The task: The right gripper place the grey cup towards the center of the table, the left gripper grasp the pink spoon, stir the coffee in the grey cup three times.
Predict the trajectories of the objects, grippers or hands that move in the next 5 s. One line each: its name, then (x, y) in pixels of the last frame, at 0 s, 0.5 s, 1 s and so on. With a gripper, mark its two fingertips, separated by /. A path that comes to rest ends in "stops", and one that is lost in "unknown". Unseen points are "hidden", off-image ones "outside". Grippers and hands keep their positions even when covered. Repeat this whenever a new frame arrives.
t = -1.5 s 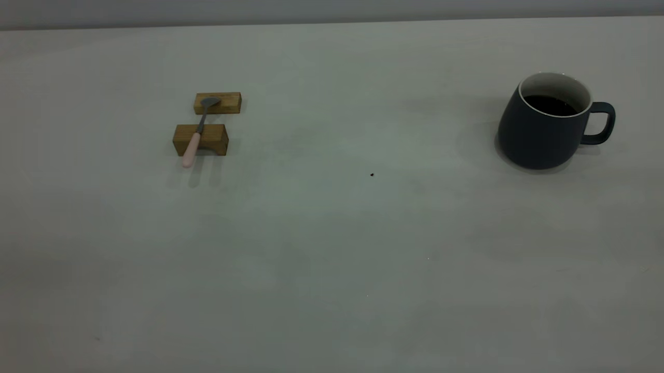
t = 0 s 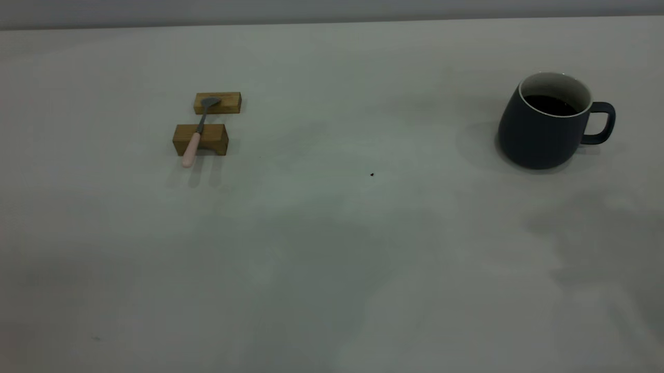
dark grey cup of coffee: (551, 121) (551, 121) (550, 121) (547, 120) (518, 116) (442, 112) (365, 119) (346, 122) stops
robot's right gripper: outside (586, 82)/(605, 55) (612, 89)/(622, 60) (598, 117)/(603, 90) (564, 136)/(567, 109) (471, 141)/(473, 110) (401, 141)/(404, 110) (379, 122)/(384, 91) outside outside outside

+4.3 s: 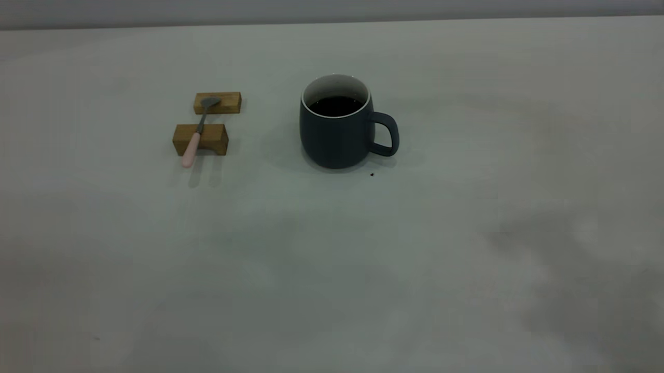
robot's left gripper: outside outside outside outside outside outside outside outside/(25, 30) (121, 97)/(162, 91) (158, 145)/(196, 142) (168, 165)/(205, 162)

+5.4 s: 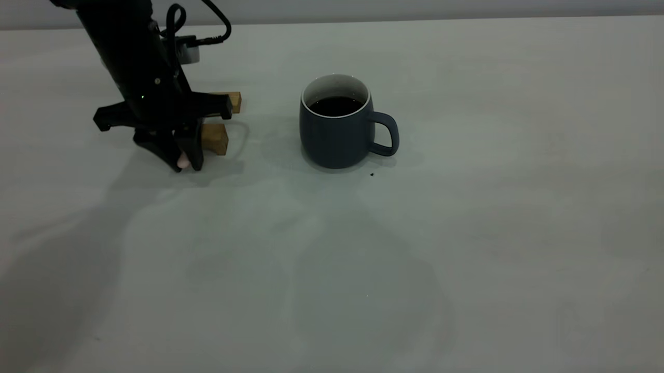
pink-handled spoon: (196, 133) (207, 65) hidden hidden (353, 5) (354, 34) (343, 72) (336, 76) (363, 86) (331, 91) (350, 90)
robot's left gripper: (180, 166)/(201, 165) (202, 94)/(214, 91) outside outside outside outside (382, 57)/(380, 52) (359, 46)/(356, 41) (397, 55)/(395, 49) (355, 63)/(353, 58) (391, 48)/(388, 41)

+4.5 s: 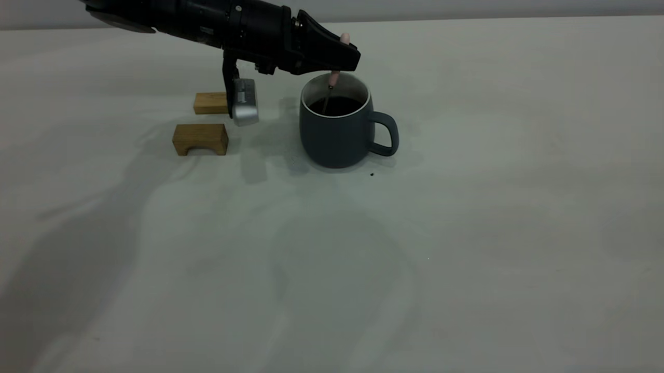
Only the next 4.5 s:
pink-handled spoon: (330, 91) (351, 90) (347, 93) (340, 98) (349, 96) (352, 98) stops
robot's left gripper: (356, 62)/(354, 57) (392, 48)/(390, 41) (363, 68)/(362, 61) (361, 78)/(361, 68) (286, 122)/(317, 89) (83, 5)/outside outside outside outside outside

